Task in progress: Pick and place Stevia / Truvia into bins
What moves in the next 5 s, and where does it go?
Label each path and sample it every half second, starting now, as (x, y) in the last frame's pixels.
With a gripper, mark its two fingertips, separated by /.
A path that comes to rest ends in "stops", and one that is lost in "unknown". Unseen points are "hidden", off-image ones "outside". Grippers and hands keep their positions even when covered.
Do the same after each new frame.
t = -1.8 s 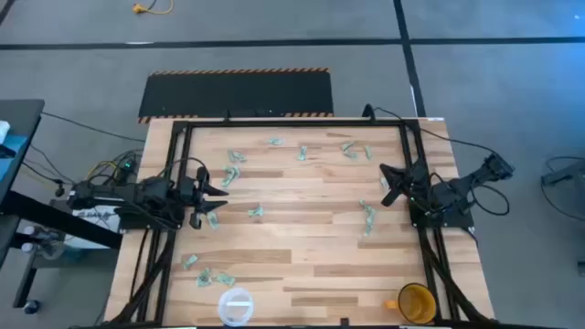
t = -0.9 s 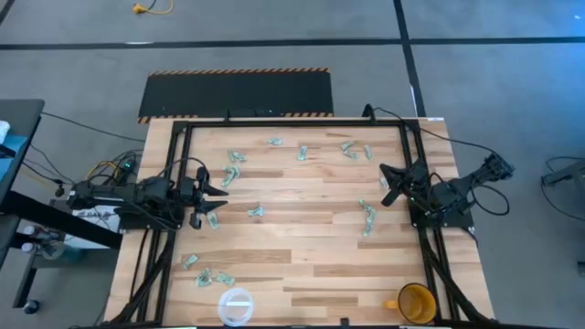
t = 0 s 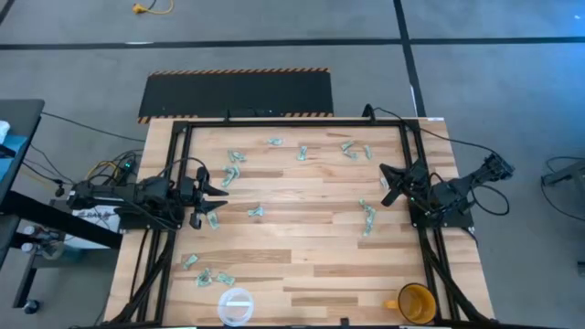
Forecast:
robot's left gripper: (228, 195)/(227, 202) (228, 195)/(227, 202) (228, 195)/(227, 202) (228, 195)/(227, 202) (220, 183)/(219, 190) (220, 176)/(221, 183) (214, 172)/(214, 179) (214, 172)/(214, 179) (219, 178)/(219, 185) (227, 189)/(226, 196) (245, 230)/(243, 237)
robot's right gripper: (381, 165)/(381, 165) (381, 165)/(381, 165) (381, 165)/(381, 165) (381, 165)/(381, 165) (386, 157)/(386, 157) (386, 155)/(386, 155) (403, 144)/(403, 144) (375, 154)/(375, 154) (329, 179)/(329, 179) (324, 175)/(324, 175) (328, 176)/(328, 176)

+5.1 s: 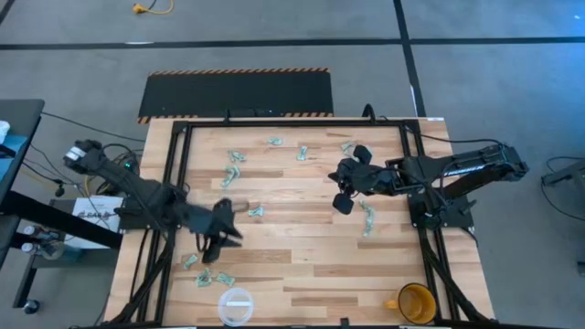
clear plastic cup: (236, 307) (236, 307) (236, 307) (236, 307) (235, 307) (234, 305) (232, 295) (270, 260) (290, 202) (294, 194) (293, 196)
robot's left gripper: (242, 242)/(240, 249) (227, 276)/(226, 283) (229, 280)/(228, 287) (236, 283)/(234, 290) (235, 285)/(233, 292) (232, 288)/(230, 295) (238, 280)/(237, 280) (278, 239)/(278, 240) (297, 182)/(297, 183) (296, 185)/(296, 185) (295, 188)/(295, 189)
robot's right gripper: (330, 176)/(330, 176) (331, 176)/(331, 176) (331, 176)/(331, 176) (332, 177)/(332, 177) (332, 177)/(332, 177) (332, 177)/(332, 177) (332, 177)/(332, 177) (335, 173)/(335, 173) (352, 159)/(352, 159) (358, 155)/(358, 155) (357, 156)/(357, 156)

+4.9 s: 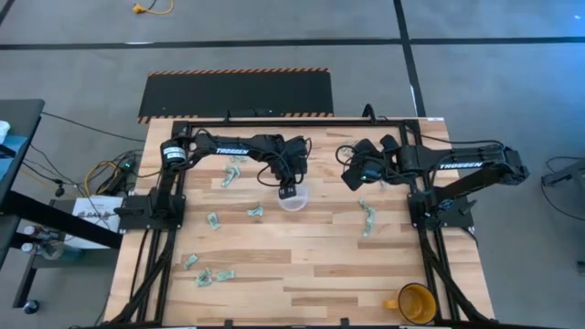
robot's left gripper: (295, 188)/(295, 188) (293, 184)/(294, 189) (276, 175)/(276, 181) (254, 173)/(254, 180) (247, 188)/(246, 195) (247, 195)/(246, 202) (247, 195)/(246, 202) (247, 194)/(246, 202) (247, 190)/(247, 198) stops
robot's right gripper: (357, 156)/(357, 156) (358, 156)/(358, 156) (369, 172)/(369, 172) (369, 188)/(369, 188) (369, 187)/(369, 187) (367, 203)/(372, 198) (361, 209)/(369, 200) (362, 209)/(366, 205) (350, 202)/(350, 202) (302, 197)/(302, 197) (299, 194)/(299, 194)

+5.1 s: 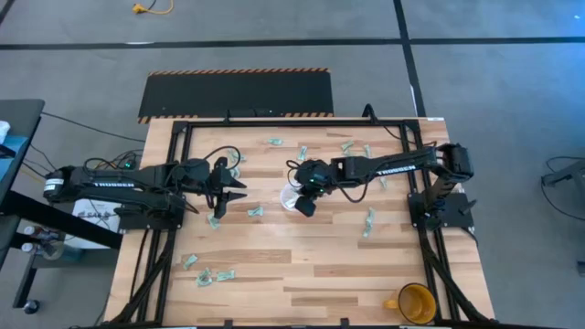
green sweetener packet: (370, 216) (370, 216) (370, 216) (370, 216) (370, 216) (370, 216) hidden hidden hidden (301, 189) (298, 193)
robot's right gripper: (298, 194)/(298, 194) (307, 194)/(309, 190) (366, 203)/(370, 200) (371, 212)/(376, 210) (370, 216)/(375, 214) (367, 216)/(372, 215) (370, 222)/(375, 221) (371, 217)/(371, 217) (328, 201)/(328, 201) (301, 191)/(302, 191) (302, 198)/(304, 194)

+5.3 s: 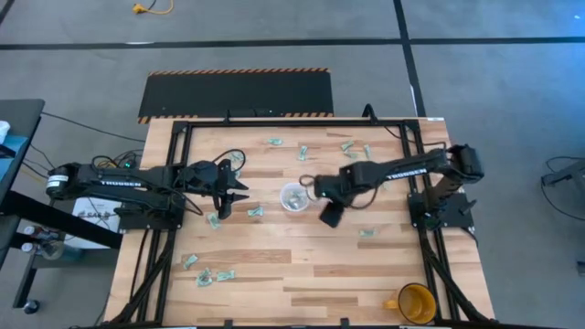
green sweetener packet: (367, 232) hidden hidden hidden hidden hidden (300, 188) (294, 195) stops
robot's left gripper: (249, 190)/(249, 196) (249, 190)/(249, 196) (249, 190)/(249, 196) (249, 190)/(249, 196) (249, 190)/(249, 196) (249, 190)/(249, 196) (249, 190)/(250, 196) (250, 189)/(250, 196) (252, 178)/(253, 185) (256, 170)/(258, 178) (259, 173)/(261, 180)
robot's right gripper: (334, 212)/(337, 206) (365, 234)/(369, 228) (365, 236)/(369, 230) (364, 236)/(368, 230) (364, 231)/(364, 230) (312, 201)/(313, 200) (300, 187)/(301, 186) (291, 194)/(292, 190) (301, 179)/(306, 171) (293, 157)/(298, 151) (290, 142)/(295, 136)

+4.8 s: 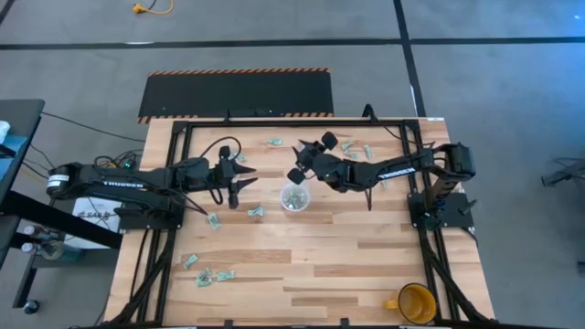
green sweetener packet: (256, 212) (256, 212) (256, 212) (258, 212) (260, 213) (266, 209) (282, 189) (298, 195) stops
robot's left gripper: (257, 171)/(258, 178) (263, 178)/(264, 184) (258, 201)/(259, 208) (253, 207)/(254, 213) (257, 209)/(258, 214) (265, 208)/(265, 208) (282, 188)/(282, 188) (295, 195)/(295, 195) (295, 193)/(295, 197) stops
robot's right gripper: (293, 147)/(298, 141) (293, 160)/(297, 154) (299, 188)/(303, 182) (298, 195)/(302, 188) (299, 192)/(302, 186) (301, 192)/(304, 186) (316, 185)/(320, 179) (320, 183)/(325, 178) (349, 175)/(355, 172) (372, 176)/(381, 174) (377, 186)/(389, 185)

